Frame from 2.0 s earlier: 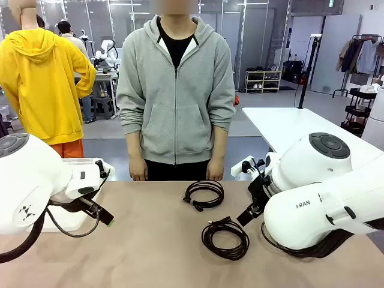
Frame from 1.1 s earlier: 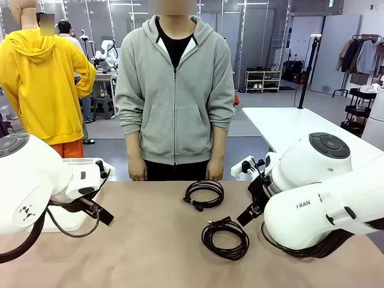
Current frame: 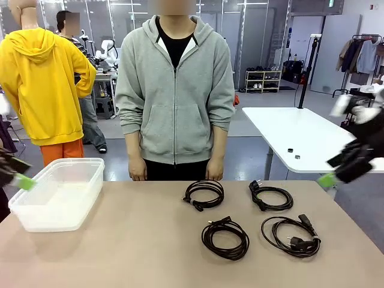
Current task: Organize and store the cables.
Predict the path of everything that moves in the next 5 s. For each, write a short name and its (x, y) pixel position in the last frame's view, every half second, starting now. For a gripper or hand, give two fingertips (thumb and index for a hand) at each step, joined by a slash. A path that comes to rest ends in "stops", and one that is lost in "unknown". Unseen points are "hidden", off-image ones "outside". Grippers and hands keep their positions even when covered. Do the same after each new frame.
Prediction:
thick coiled black power cord: (271, 196) (271, 196) (271, 196) (271, 196) (270, 195) (266, 194) (257, 174) (246, 151) (235, 127) (246, 127) (258, 128)
hand on the left: (146, 178)/(142, 182) (147, 179)/(143, 183) (142, 181)/(139, 187) (137, 181)/(132, 188) (145, 180)/(141, 188) (170, 181)/(166, 188) (194, 168)/(191, 175) (218, 153)/(216, 159) (241, 137)/(242, 143) (255, 134)/(256, 139) (270, 130)/(270, 135)
hand on the right: (207, 178)/(211, 181) (207, 177)/(211, 180) (203, 172)/(206, 176) (215, 168)/(221, 172) (237, 173)/(247, 177) (242, 187)/(253, 190) (240, 168)/(246, 174) (237, 142)/(237, 150) (233, 115)/(227, 125) (245, 116)/(243, 123) (256, 117)/(259, 121)
robot's left gripper: (33, 186)/(29, 170) outside outside stops
robot's right gripper: (330, 166)/(324, 182) outside outside outside outside outside outside outside outside outside outside

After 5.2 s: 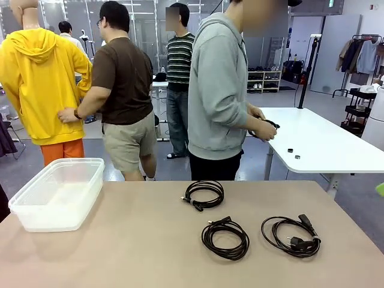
thick coiled black power cord: (262, 128) (268, 124) (273, 120) (273, 118) (264, 121) (258, 124) (256, 123) (261, 122) (266, 120) (262, 121) (259, 122)
hand on the left: (275, 129)/(275, 134) (278, 121)/(278, 126) (280, 114)/(281, 118) (277, 109)/(277, 113) (266, 108)/(265, 112) (259, 108)/(259, 114) (258, 109)/(258, 114) (260, 109)/(261, 114) (260, 116)/(261, 121) (260, 113)/(261, 117) (260, 109)/(262, 113)
hand on the right: (260, 117)/(265, 121) (265, 112)/(270, 116) (270, 107)/(275, 110) (269, 103)/(275, 106) (260, 104)/(267, 106) (254, 106)/(261, 109) (252, 106)/(259, 109) (256, 107)/(262, 107) (262, 111)/(266, 104) (262, 108)/(267, 105) (260, 105)/(266, 105)
robot's right gripper: outside/(380, 190) (367, 202)/(350, 211) (358, 208)/(339, 217) (351, 211)/(330, 219) (341, 216)/(319, 223) (335, 225)/(309, 229) (332, 235)/(305, 236) (331, 235)/(303, 235) (330, 240)/(302, 239) (317, 242)/(313, 242) (319, 241)/(312, 241)

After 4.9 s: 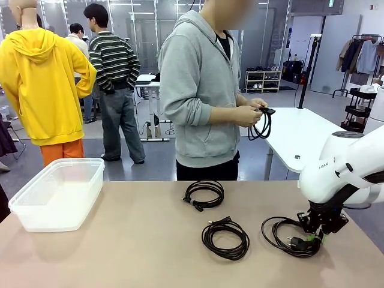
black power cord with grey strap: (291, 236) (292, 238) (298, 215) (298, 213) (294, 213) (275, 211) (219, 212) (164, 213) (152, 222) (152, 232) (152, 242)
thick coiled black power cord: (260, 122) (257, 122) (259, 112) (257, 110) (254, 111) (254, 112) hidden hidden hidden hidden hidden
hand on the left: (260, 111)/(261, 115) (260, 101)/(264, 106) (261, 91)/(265, 98) (263, 91)/(266, 97) (263, 92)/(267, 98) (263, 94)/(268, 100) outside outside outside outside (264, 101)/(266, 106)
hand on the right: (261, 106)/(267, 106) (257, 100)/(263, 104) (255, 91)/(263, 93) (259, 88)/(268, 94) (260, 89)/(269, 93) (262, 91)/(270, 96) outside outside outside outside (263, 97)/(270, 100)
robot's right gripper: (320, 241)/(311, 241) (319, 240)/(314, 239) (326, 212)/(320, 212) (326, 208)/(320, 208) (326, 208)/(320, 208) (305, 204)/(299, 204) (247, 191)/(241, 190) (184, 199)/(178, 199) (171, 225)/(165, 225) (177, 236)/(170, 237) (182, 235)/(165, 236)

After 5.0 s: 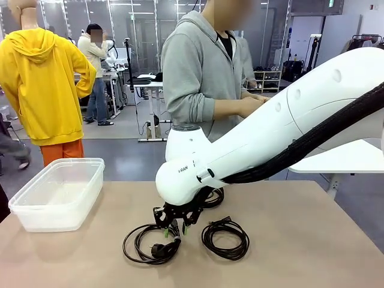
thick coiled black power cord: hidden hidden hidden (263, 113) (268, 117) (266, 117) (257, 129) (255, 140) (273, 158) (287, 183) (291, 210)
hand on the left: (264, 101)/(266, 106) outside outside (280, 104)/(284, 108) (282, 108)/(282, 115) (279, 110)/(279, 116) (267, 128)/(266, 136) (255, 138)/(256, 148) (232, 155)/(233, 164) (206, 164)/(204, 172) (181, 165)/(178, 171)
hand on the right: (263, 97)/(270, 100) (261, 96)/(267, 100) (268, 96)/(272, 101) (279, 97)/(280, 104) (272, 106)/(278, 111) (268, 108)/(274, 113) (260, 122)/(267, 126) (256, 133)/(264, 136) (278, 148)/(288, 148) (299, 177)/(309, 176) (307, 211)/(316, 212)
robot's left gripper: outside outside outside outside outside outside outside outside (112, 212)/(106, 188) (147, 225)/(137, 200) (145, 221)/(134, 196)
robot's right gripper: (182, 235)/(165, 236) (190, 219)/(162, 222) (224, 190)/(197, 196) (297, 175)/(273, 178) (371, 181)/(359, 184) outside stops

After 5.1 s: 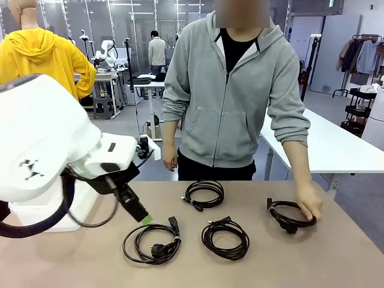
black power cord with grey strap: (152, 242) (152, 242) (152, 242) (152, 242) (152, 242) (152, 242) (154, 243) (153, 232) (151, 216) (148, 212) (146, 211)
thick coiled black power cord: (292, 215) (287, 211) (282, 211) (281, 210) (281, 210) (281, 210) (282, 210) (292, 217) (304, 227) stops
hand on the right: (309, 218)/(317, 220) (296, 214)/(317, 218) (261, 203)/(279, 215) (260, 206)/(277, 216) (259, 205)/(275, 216) (261, 207)/(274, 216) (266, 201)/(283, 210) (270, 193)/(284, 201) (267, 185)/(275, 189) (246, 162)/(249, 165) (245, 168)/(247, 172)
robot's left gripper: (148, 220)/(134, 197) (178, 217)/(151, 207) (184, 224)/(152, 223) (190, 226)/(160, 228) (195, 234)/(166, 236) (187, 243)/(175, 244) (182, 244)/(181, 244) (183, 242)/(180, 242) (180, 208)/(174, 207) (178, 207)/(171, 206) (177, 206)/(171, 205)

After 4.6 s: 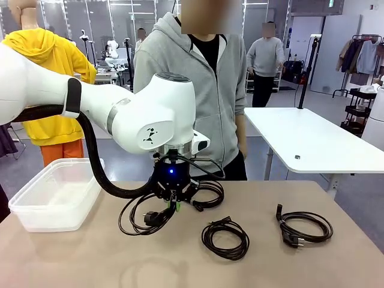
black power cord with grey strap: (148, 213) (146, 210) (77, 177) (31, 165) (19, 165) (28, 170) (42, 180) (51, 194) (56, 200) stops
thin coiled black cable: (226, 239) (226, 239) (226, 239) (226, 239) (234, 225) (250, 188) (266, 149) (273, 139) (259, 141) (235, 134) (208, 128)
hand on the left: outside outside (226, 164)/(224, 172) (216, 201)/(220, 208) (221, 217)/(228, 219) (242, 178)/(246, 184) (262, 132)/(262, 145) (271, 124)/(270, 135) (260, 125)/(257, 139) (235, 119)/(234, 133) (208, 113)/(205, 129)
hand on the right: (241, 158)/(244, 162) (246, 170)/(248, 174) (251, 170)/(252, 176) (250, 162)/(251, 167) (261, 150)/(264, 153) (280, 150)/(285, 152) (291, 150)/(297, 150) (273, 122)/(280, 124) (253, 117)/(258, 123) (227, 112)/(229, 118) (201, 106)/(199, 111)
robot's left gripper: (177, 207)/(171, 207) (173, 203)/(167, 202) (107, 168)/(101, 166) (47, 160)/(41, 159) (48, 161)/(42, 160) (54, 164)/(49, 163) (69, 178)/(64, 177) (83, 189)/(63, 187) (83, 184)/(61, 182) stops

